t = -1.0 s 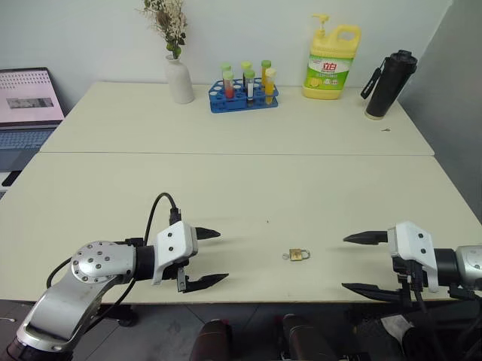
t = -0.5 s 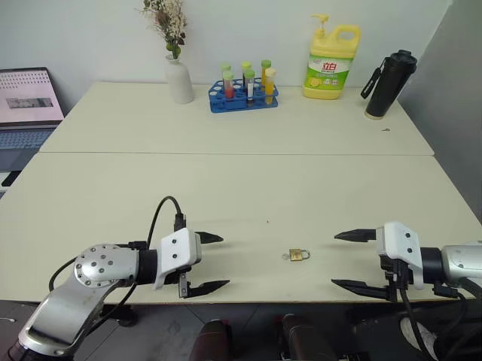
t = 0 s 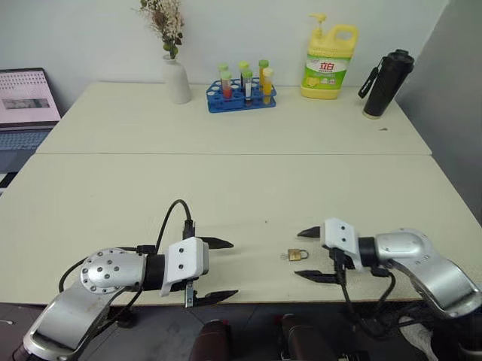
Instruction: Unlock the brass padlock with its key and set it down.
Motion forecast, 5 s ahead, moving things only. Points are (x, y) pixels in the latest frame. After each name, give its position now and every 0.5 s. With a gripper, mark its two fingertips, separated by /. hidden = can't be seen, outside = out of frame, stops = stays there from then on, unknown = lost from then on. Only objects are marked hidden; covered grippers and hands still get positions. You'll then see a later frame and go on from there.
brass padlock: (297, 255) (299, 255) (297, 256) (303, 234) (301, 196) (294, 189) (290, 187) (289, 187) stops
small silver key: (285, 256) (287, 256) (285, 256) (290, 234) (289, 195) (282, 188) (278, 187) (277, 186) (276, 184) stops
left gripper: (234, 246)/(239, 291) (236, 251)/(240, 297) (236, 248)/(240, 294) (233, 223)/(244, 259) (257, 192)/(270, 221) (268, 171)/(280, 199) (278, 183)/(282, 189) (278, 185)/(280, 187) (279, 183)/(279, 185) (280, 179)/(283, 188) (281, 175)/(286, 192)
right gripper: (297, 235)/(294, 272) (295, 233)/(293, 268) (292, 246)/(291, 264) (297, 227)/(296, 240) (298, 189)/(296, 201) (291, 182)/(290, 194) (288, 180)/(286, 193) (287, 179)/(285, 193) (285, 178)/(282, 191) stops

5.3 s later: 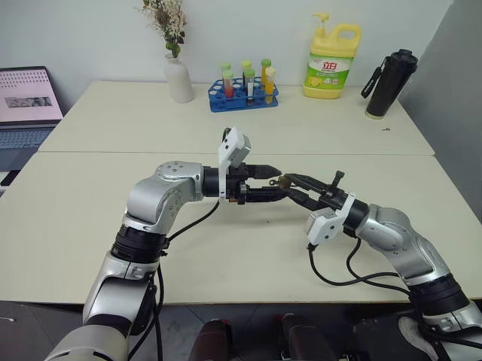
brass padlock: (287, 183) (287, 183) (289, 184) (293, 188) (294, 193) (290, 200) (287, 204) (284, 220) (281, 232) stops
left gripper: (282, 173)/(288, 194) (283, 177)/(290, 186) (285, 181)/(292, 186) (288, 186)/(295, 192) (289, 191)/(296, 198) (286, 196)/(293, 204) (284, 199)/(291, 208) (280, 216)/(288, 222) (277, 228)/(285, 233) (276, 225)/(288, 236) (252, 219)/(265, 242)
right gripper: (284, 175)/(281, 189) (284, 175)/(283, 190) (287, 176)/(284, 193) (295, 191)/(293, 200) (301, 199)/(300, 202) (301, 200)/(301, 203) (300, 210)/(299, 214) (303, 220)/(298, 249) (304, 221)/(297, 261) (306, 220)/(297, 258) (312, 219)/(305, 257)

